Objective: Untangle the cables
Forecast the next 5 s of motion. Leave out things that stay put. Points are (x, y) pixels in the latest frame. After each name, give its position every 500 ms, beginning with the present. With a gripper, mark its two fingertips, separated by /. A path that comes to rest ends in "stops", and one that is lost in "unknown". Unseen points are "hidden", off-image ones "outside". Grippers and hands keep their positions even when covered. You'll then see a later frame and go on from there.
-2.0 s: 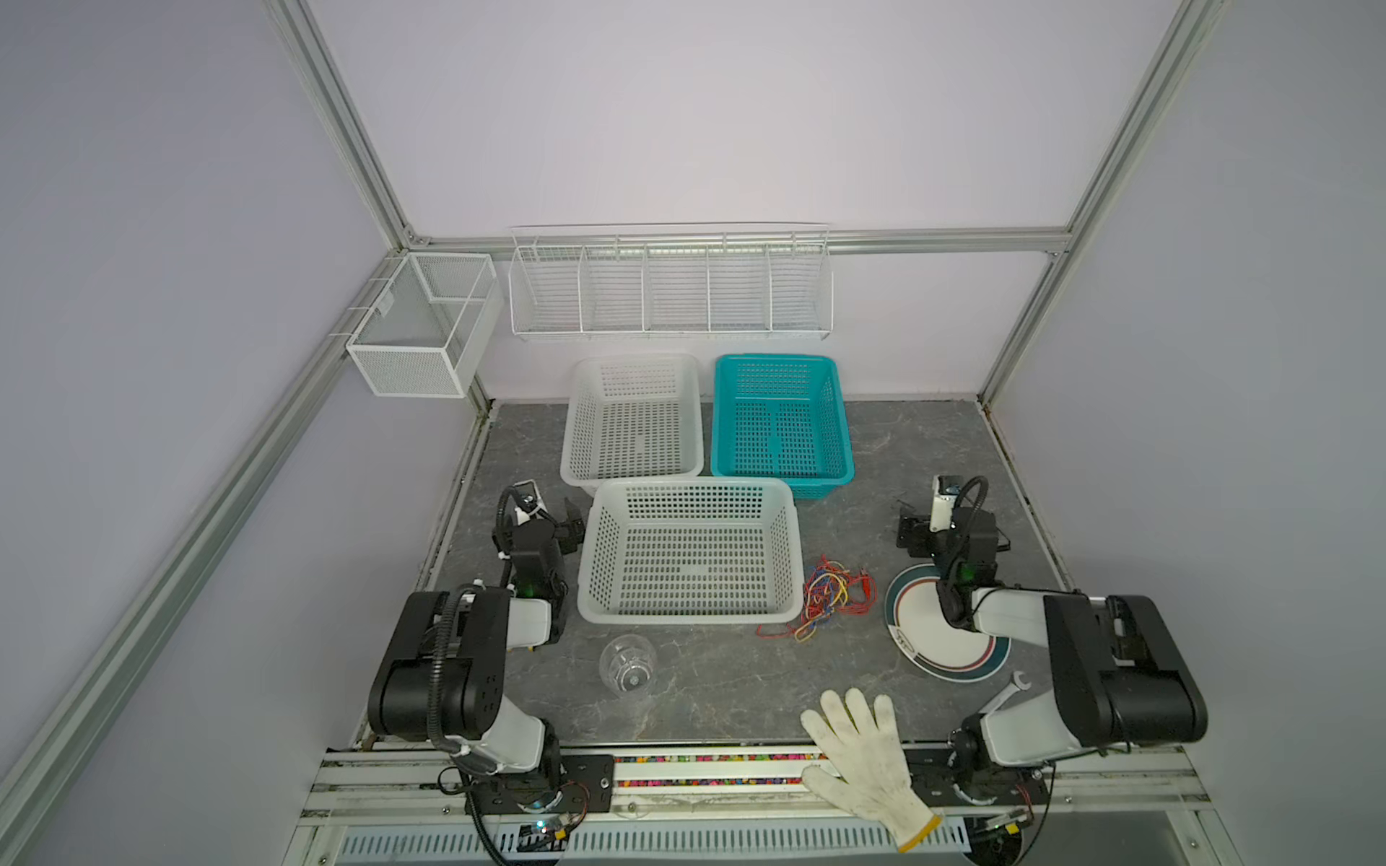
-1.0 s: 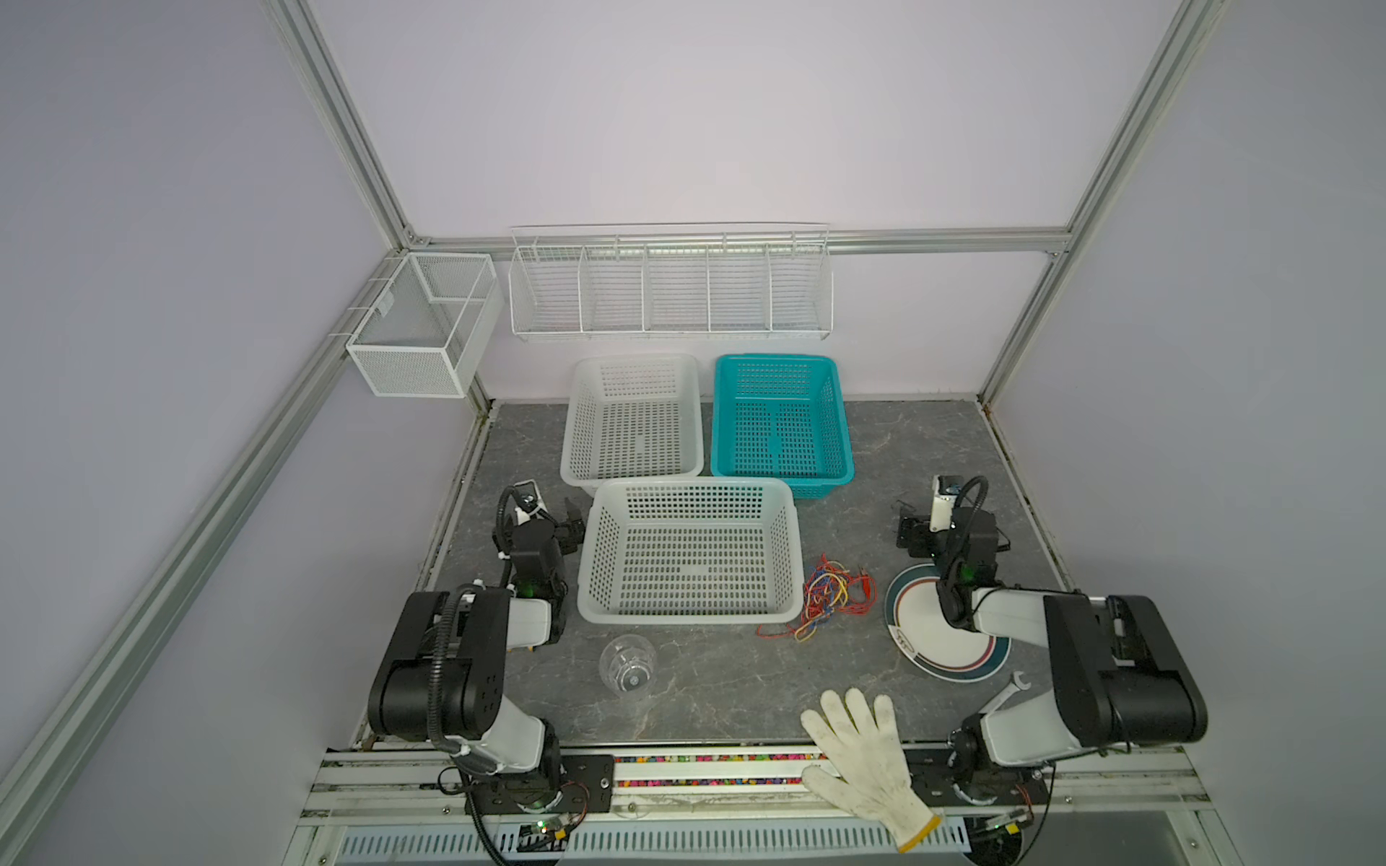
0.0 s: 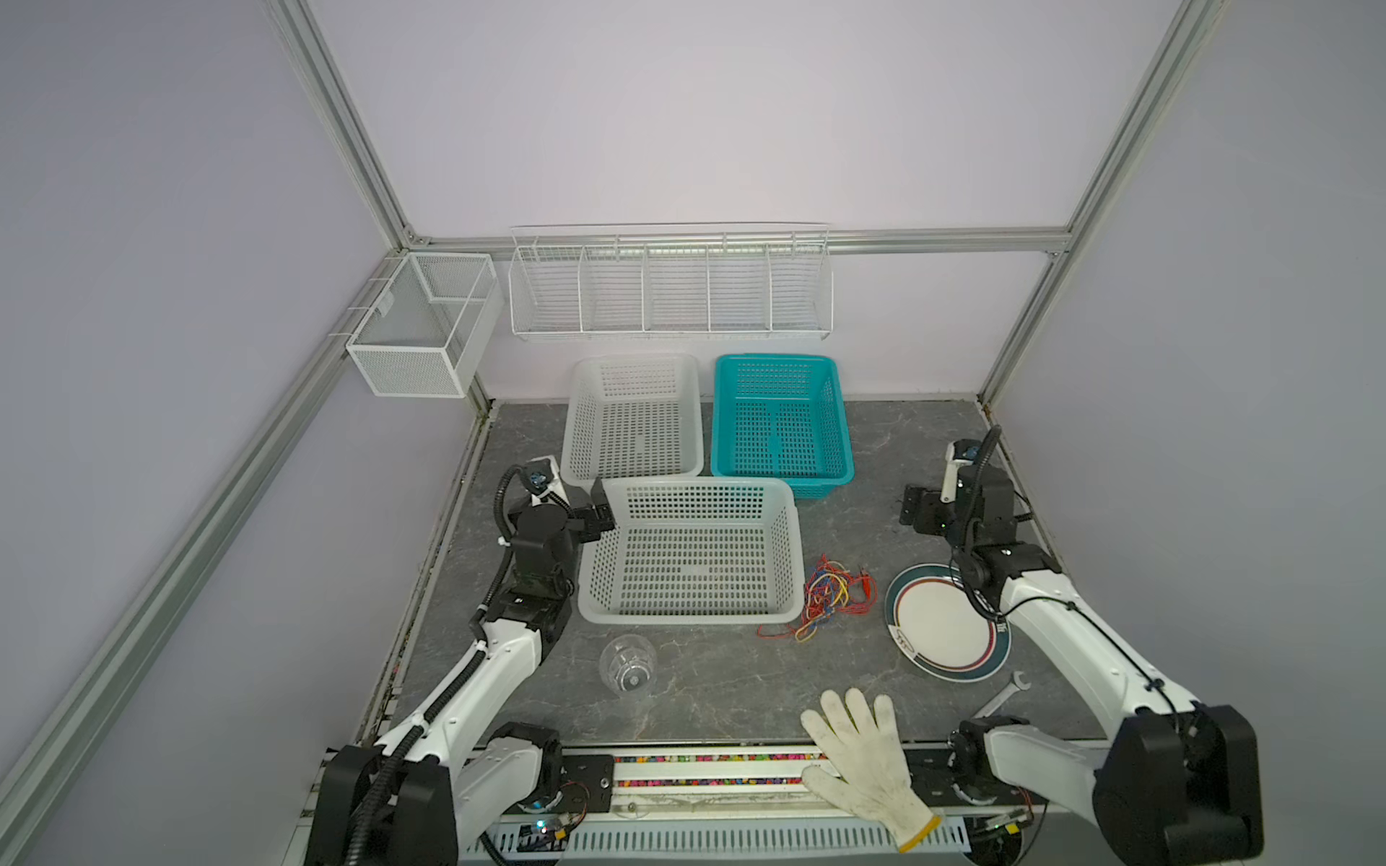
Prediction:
yellow cable: (825, 600) (825, 600) (825, 600) (826, 595) (830, 570) (834, 545) (835, 533) (832, 539) (838, 527) (848, 524) (864, 526)
yellow cable: (827, 591) (827, 591) (827, 591) (828, 589) (829, 576) (831, 564) (830, 558) (827, 561) (830, 556) (836, 556) (845, 556)
red cable with clip: (821, 604) (821, 604) (821, 604) (821, 600) (823, 582) (824, 563) (824, 555) (821, 563) (822, 562) (831, 557) (851, 548)
red cable: (842, 589) (842, 589) (842, 589) (838, 585) (837, 568) (836, 551) (833, 546) (827, 556) (831, 553) (843, 546) (868, 539)
blue cable: (825, 593) (825, 593) (825, 593) (825, 590) (826, 574) (827, 557) (825, 550) (819, 556) (822, 554) (829, 549) (851, 535)
robot's left gripper: (538, 493)/(596, 482) (648, 513)/(703, 525) (676, 515)/(730, 527) (681, 514)/(734, 526) (691, 505)/(744, 518) (756, 484)/(807, 509) (805, 487)/(840, 514) (833, 493)/(848, 506) (842, 499)/(844, 500) (845, 504)/(846, 505) (868, 507)/(869, 508)
robot's right gripper: (907, 489)/(961, 496) (892, 555)/(940, 564) (866, 584)/(903, 587) (835, 586)/(855, 584) (851, 550)/(853, 550) (858, 519)/(860, 518) (854, 517)/(856, 516) (843, 516)/(845, 515) (838, 517)/(868, 510) (871, 511)/(923, 504) (872, 498)/(917, 500)

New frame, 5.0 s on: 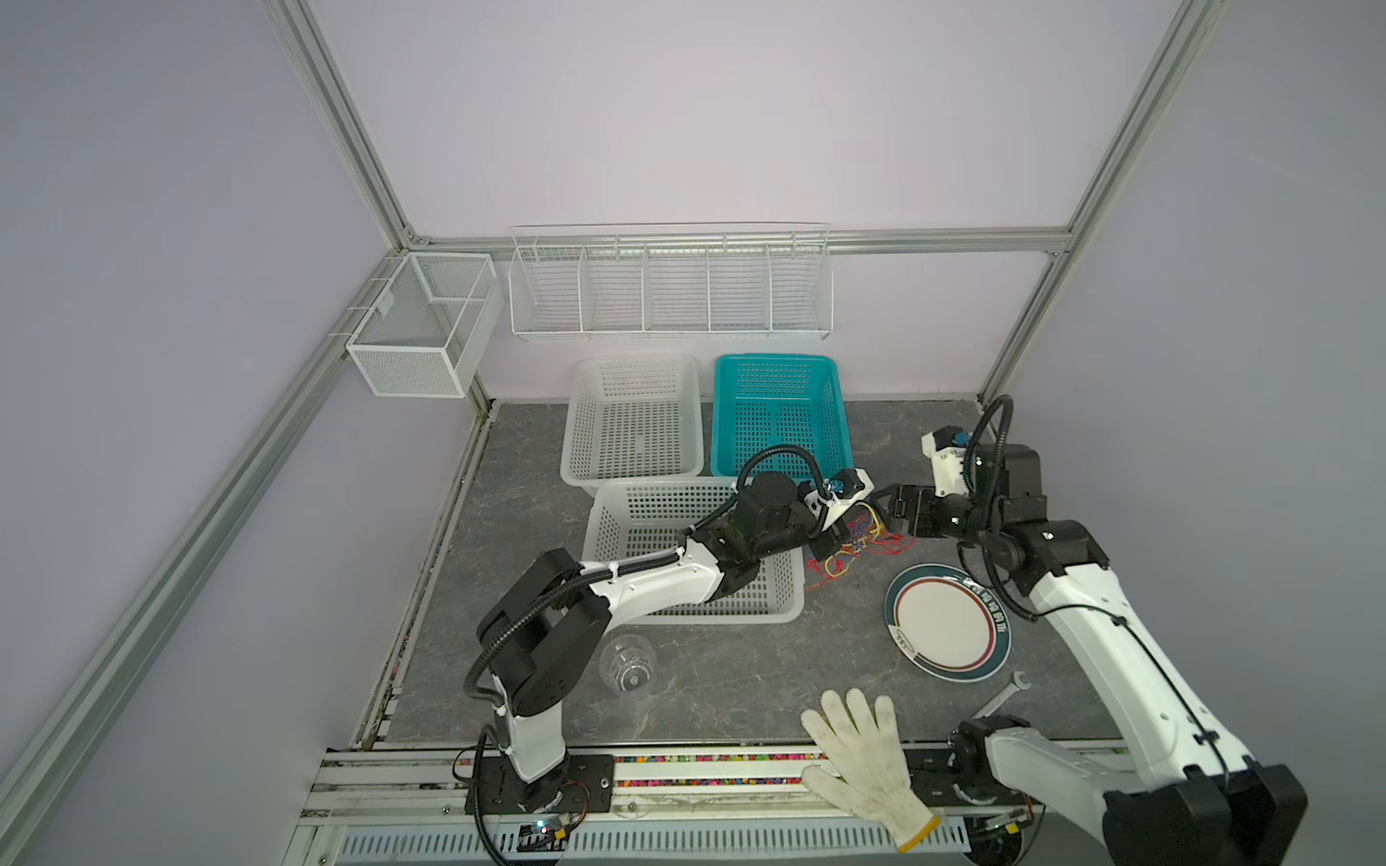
yellow cable: (864, 526) (868, 531) (866, 524) (862, 516) (854, 509) (823, 442) (787, 414) (761, 440) (734, 465) (714, 527) (697, 576)
red cable with clip: (851, 548) (865, 553) (869, 554) (871, 552) (872, 540) stops
blue cable: (851, 535) (854, 539) (856, 536) (858, 529) (862, 521) (874, 519) stops
robot's left gripper: (868, 507)/(869, 508) (871, 516)/(871, 518) (872, 498)/(873, 500) (881, 491)/(882, 493) (863, 483)/(864, 485) (808, 458)/(810, 460) (758, 421)/(760, 423) (744, 430)/(746, 431) (712, 457)/(714, 458) (693, 503)/(696, 504) (671, 507)/(717, 521)
robot's right gripper: (872, 498)/(917, 500) (862, 500)/(901, 501) (865, 520)/(904, 522) (866, 519)/(883, 520) (892, 518)/(898, 519) (893, 514)/(899, 516) (904, 518)/(909, 520) (898, 516)/(914, 522) stops

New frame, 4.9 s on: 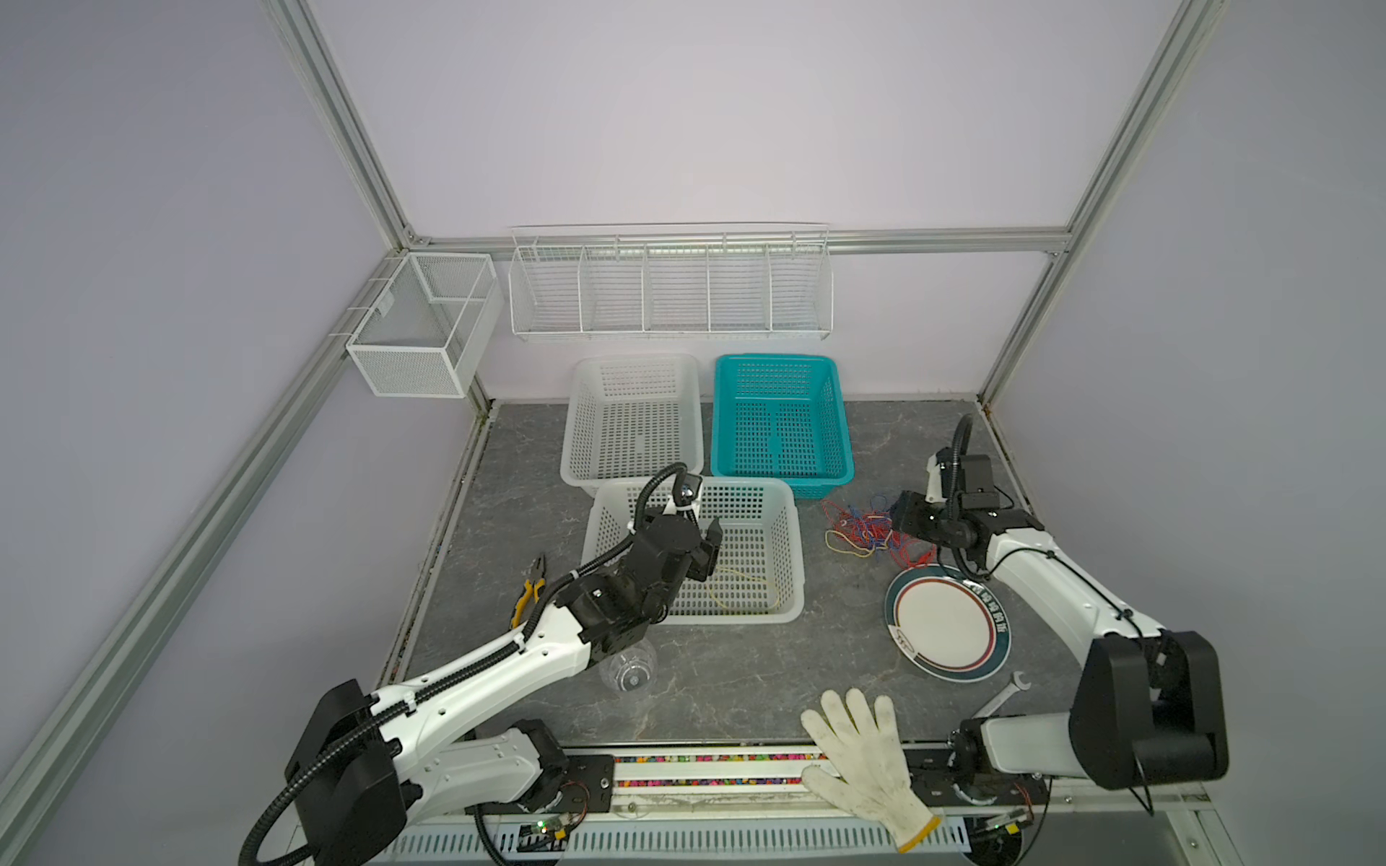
yellow cable: (851, 539) (847, 537) (849, 535) (854, 521) (857, 518) (860, 517) (859, 520) (852, 520) (846, 516) (836, 514) (834, 513)
red cable with clip: (884, 541) (879, 541) (877, 546) (879, 535) (882, 534) (885, 538) (883, 543) (876, 551) (873, 554) (864, 561) (862, 563)
red cable: (873, 533) (868, 530) (873, 535) (873, 515) (875, 507) (881, 508) (877, 514) (865, 520) (860, 520) (842, 535) (840, 539)
blue cable: (875, 524) (871, 522) (873, 522) (882, 506) (887, 503) (889, 506) (884, 513) (874, 512) (871, 504) (848, 518) (844, 522)
robot's left gripper: (673, 508)/(715, 521) (693, 499)/(739, 518) (739, 496)/(781, 518) (760, 485)/(799, 508) (807, 491)/(837, 515) (846, 511)/(847, 512) (851, 519)/(853, 520) (835, 524)/(837, 526) (822, 515)/(824, 517) stops
robot's right gripper: (891, 510)/(920, 519) (887, 529)/(916, 538) (893, 538)/(897, 539) (904, 516)/(907, 517) (908, 516)/(911, 517) (907, 516)/(911, 517) (912, 516)/(920, 518) (892, 528)/(901, 531) (883, 515)/(912, 524) (898, 491)/(948, 505) (867, 497)/(911, 509)

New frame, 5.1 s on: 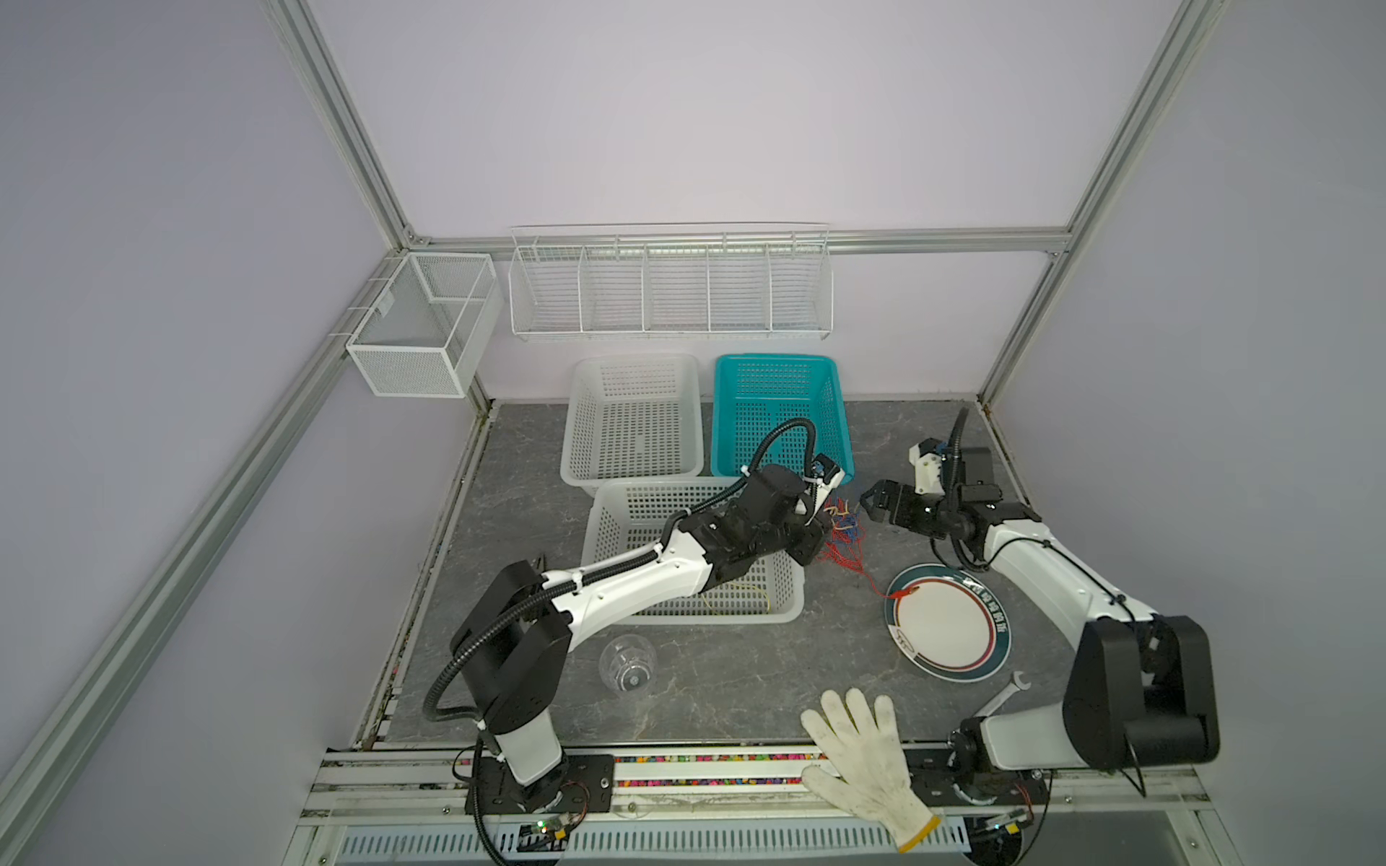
robot's left gripper: (827, 517)/(829, 519) (834, 520)/(835, 522) (822, 508)/(823, 510) (798, 497)/(799, 498) (814, 497)/(816, 498) (835, 485)/(837, 486) (839, 490)/(840, 491) stops
robot's right gripper: (862, 499)/(904, 512) (844, 510)/(869, 516) (882, 518)/(891, 520) (892, 519)/(894, 520) (878, 511)/(902, 518) (867, 515)/(902, 520) (851, 510)/(879, 511) (837, 514)/(861, 514) (846, 509)/(870, 509) (841, 509)/(863, 510) (845, 499)/(849, 500)

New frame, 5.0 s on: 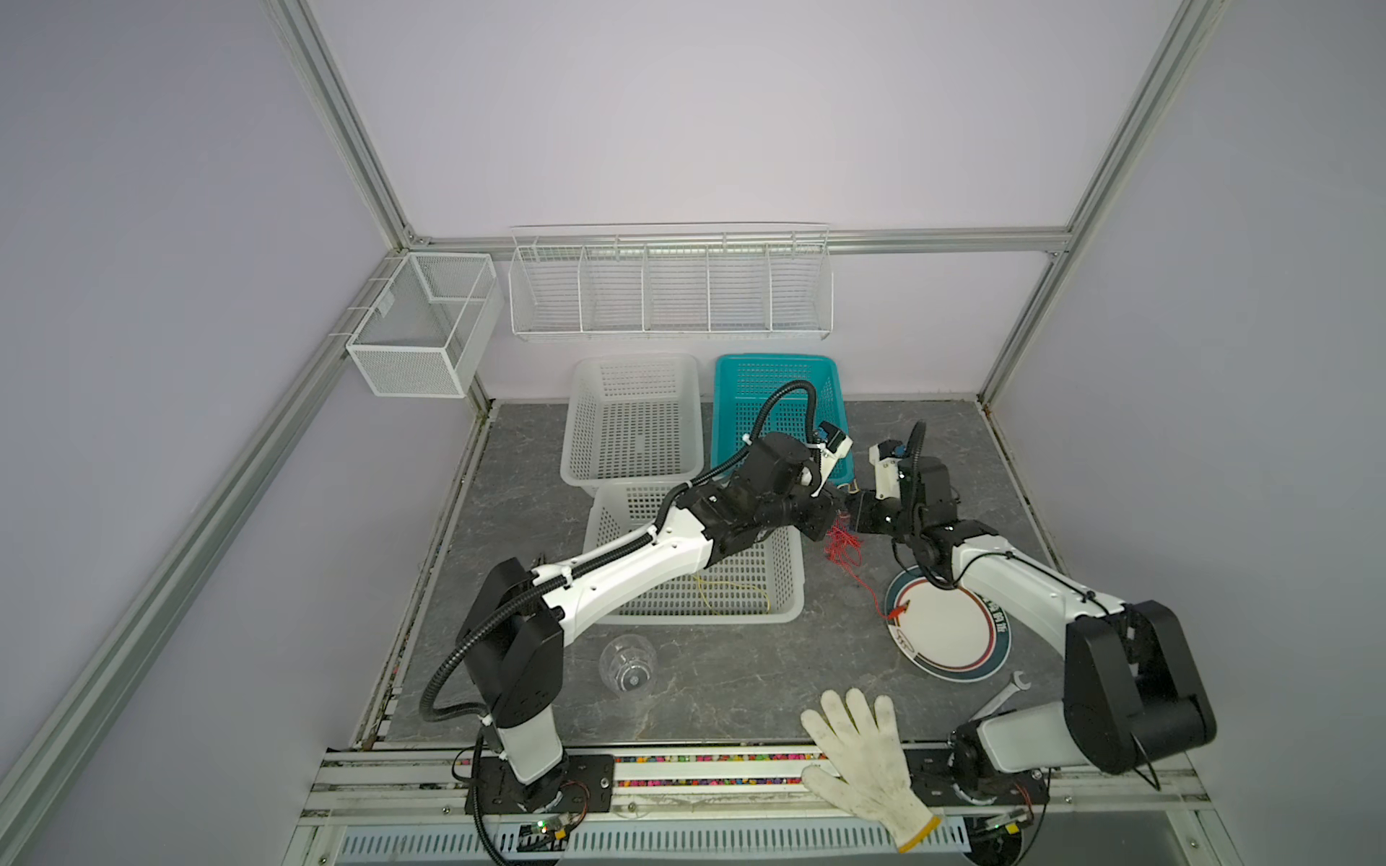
yellow cable: (840, 496) (840, 517) (830, 492) (828, 488) (840, 488) (850, 477) (852, 480) (843, 473) (826, 464) (799, 461) (771, 429)
red cable with clip: (860, 565) (860, 565) (827, 532) (819, 527) (824, 520) (828, 515) (832, 514) (836, 504) (837, 489) stops
red cable: (842, 541) (853, 552) (847, 534) (840, 532) (841, 536) (844, 534) (845, 539) (862, 538) (877, 533) (889, 533) (897, 537)
blue cable: (851, 509) (866, 511) (878, 525) (877, 520) (849, 511) (853, 498) (859, 491) (859, 484) (863, 485) (857, 515) (852, 514)
robot's left gripper: (843, 497)/(845, 498) (822, 512)/(824, 513) (802, 483)/(804, 484) (805, 480)/(807, 482) (832, 474)/(834, 475) (840, 472)/(842, 474) (847, 474)/(849, 475) (829, 467)/(831, 468) (793, 446)/(795, 448) (732, 442)/(734, 443) (748, 452)/(750, 453)
robot's right gripper: (845, 499)/(849, 500) (877, 505)/(879, 505) (902, 516)/(904, 517) (907, 515)/(912, 517) (898, 492)/(932, 503) (847, 521)/(880, 526) (835, 528)/(855, 531) (870, 539)/(873, 539) (894, 536)/(896, 537) (915, 537)/(917, 538) (914, 541)/(916, 542)

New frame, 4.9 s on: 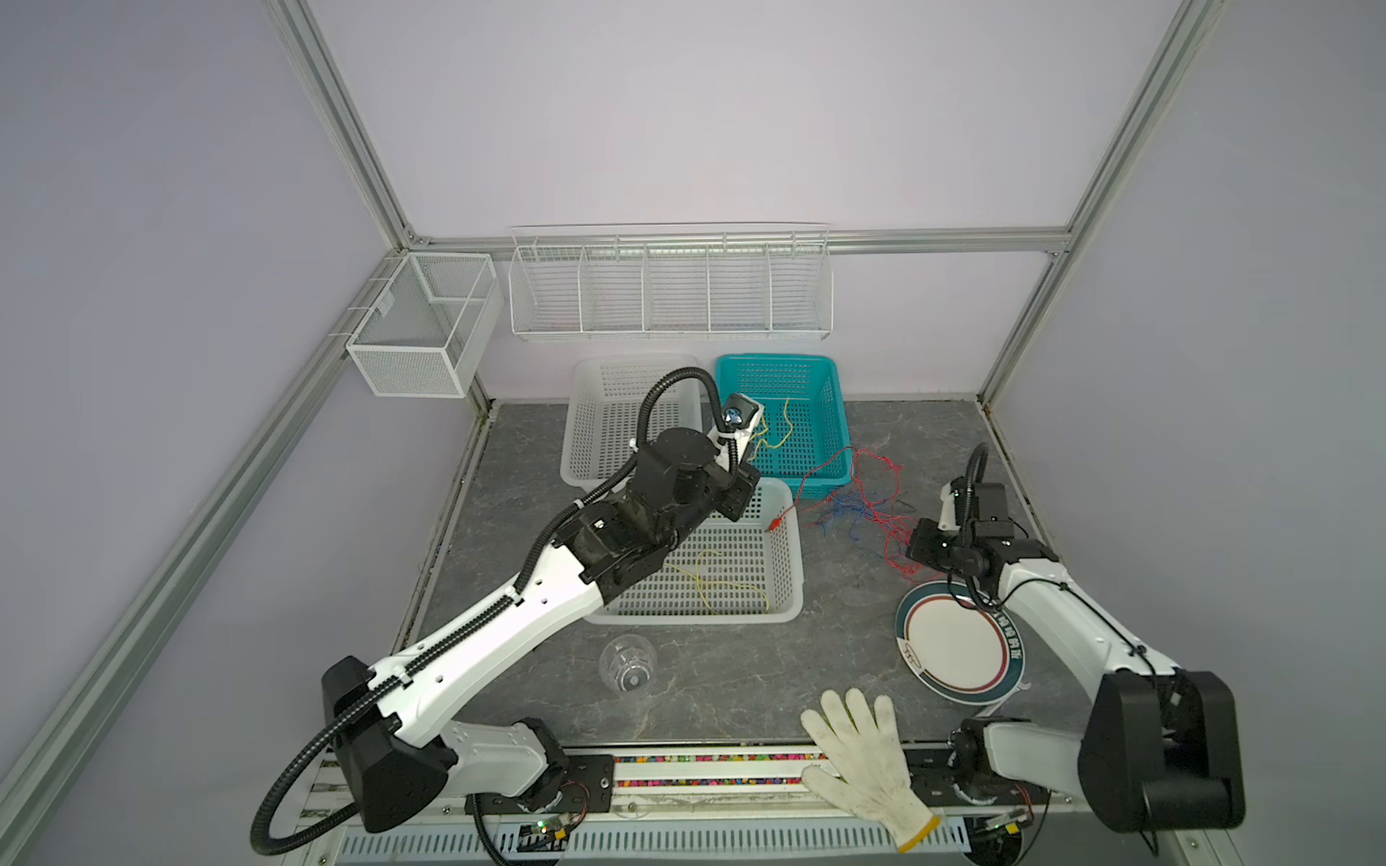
yellow cable: (771, 429) hidden hidden (693, 582) stops
red cable with clip: (838, 478) (836, 482) (833, 485) (825, 485) (825, 485) (825, 485) (823, 483) (821, 479) (821, 473) (821, 451) (843, 409)
red cable: (897, 537) (900, 538) (903, 541) (907, 563) stops
blue cable: (851, 513) (861, 523) stops
robot's left gripper: (747, 445)/(749, 446) (728, 498)/(730, 500) (692, 533)/(704, 537) (669, 523)/(725, 539) (694, 509)/(749, 527) (699, 507)/(753, 524) (706, 497)/(761, 518) (706, 498)/(760, 519) (706, 498)/(760, 520) (699, 506)/(752, 528) (689, 509)/(744, 532)
robot's right gripper: (914, 543)/(917, 544) (909, 530)/(913, 531) (917, 535)/(925, 538) (906, 522)/(933, 532) (886, 456)/(916, 466) (850, 443)/(879, 452) (831, 454)/(859, 466) (839, 454)/(855, 462) (855, 455)/(857, 456) (859, 426)/(860, 426) (876, 371)/(878, 371)

